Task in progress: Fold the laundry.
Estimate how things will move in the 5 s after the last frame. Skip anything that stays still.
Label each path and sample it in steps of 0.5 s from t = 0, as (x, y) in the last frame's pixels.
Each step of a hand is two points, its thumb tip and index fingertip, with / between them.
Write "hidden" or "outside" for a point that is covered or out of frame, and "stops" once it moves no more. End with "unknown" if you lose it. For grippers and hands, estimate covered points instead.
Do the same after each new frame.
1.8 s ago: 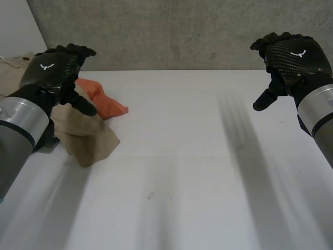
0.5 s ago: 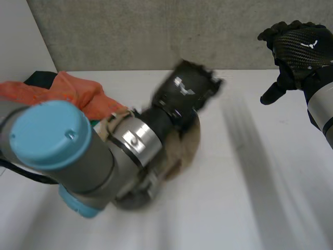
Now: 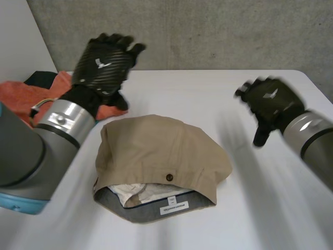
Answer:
khaki shorts: (159, 167) (161, 169) (166, 171) (170, 173) (187, 135) (192, 133) (193, 135) (192, 132) (191, 126) (186, 105) (179, 79)
left robot hand: (124, 107)/(143, 47) (96, 130)/(111, 85) (106, 137)/(122, 97) (117, 141)/(132, 113) (129, 129)/(140, 110) (130, 139)/(145, 99) (122, 161)/(139, 125) (128, 156)/(140, 138) (114, 123)/(124, 106) (108, 89)/(116, 73) (106, 58)/(112, 41)
right robot hand: (258, 143)/(237, 94) (221, 164)/(213, 142) (229, 173)/(219, 138) (231, 185)/(221, 143) (240, 108)/(232, 84) (250, 95)/(242, 53) (235, 161)/(224, 117) (230, 161)/(222, 138) (257, 125)/(245, 105) (264, 93)/(253, 72) (261, 64)/(254, 41)

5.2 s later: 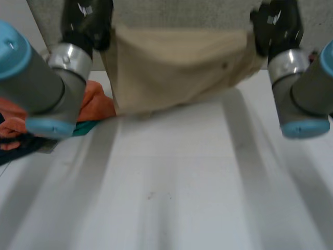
khaki shorts: (176, 69) (188, 136) (197, 170) (204, 136) (203, 133) (203, 134) (210, 137) (220, 143) (212, 145) (204, 147) (202, 147)
left robot hand: (106, 46)/(110, 29) (105, 164)/(122, 139) (110, 213)/(133, 187) (140, 120)/(151, 103) (142, 84)/(155, 41) (145, 121)/(162, 70) (143, 128)/(158, 76) (143, 132)/(158, 83) (157, 147)/(171, 103) (171, 162)/(184, 124) (174, 160)/(195, 120)
right robot hand: (260, 52)/(254, 29) (278, 149)/(262, 128) (292, 202)/(271, 182) (273, 132)/(263, 115) (270, 107)/(261, 70) (274, 156)/(263, 124) (267, 139)/(257, 121) (249, 126)/(234, 106) (239, 140)/(226, 114) (230, 155)/(218, 122) (225, 161)/(215, 129)

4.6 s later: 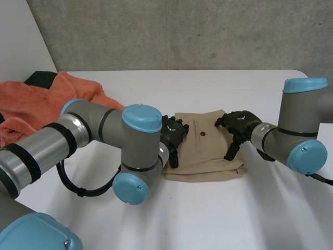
khaki shorts: (203, 147) (202, 147) (201, 146) (234, 119) (271, 111) (306, 109) (313, 109) stops
orange towel: (56, 106) (56, 106) (56, 106) (56, 106) (56, 106) (56, 106) (56, 106) (60, 108) (80, 108) (187, 164) (208, 176)
left robot hand: (174, 165)/(187, 128) (174, 159)/(197, 117) (174, 152)/(207, 107) (170, 142)/(203, 96) (169, 141)/(201, 94) (169, 142)/(200, 96) (138, 113)/(157, 63) (38, 116)/(40, 81) (87, 87)/(95, 70) (153, 132)/(173, 90) (128, 186)/(147, 147)
right robot hand: (228, 158)/(216, 124) (224, 162)/(215, 131) (220, 166)/(213, 138) (252, 127)/(251, 107) outside outside outside (224, 143)/(204, 97) (244, 152)/(227, 107) (266, 142)/(252, 97) (296, 179)/(261, 139)

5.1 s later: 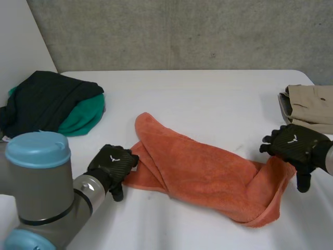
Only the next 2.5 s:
orange towel: (208, 176) (210, 175) (212, 175) (212, 173) (187, 140) (152, 93)
left robot hand: (119, 198)/(137, 160) (124, 184)/(140, 154) (129, 171)/(143, 147) (126, 160)/(139, 141) (121, 149)/(132, 131) outside
right robot hand: (303, 189)/(262, 149) (308, 192)/(270, 153) (313, 196)/(279, 156) (307, 182)/(280, 152) (291, 166)/(274, 149) outside

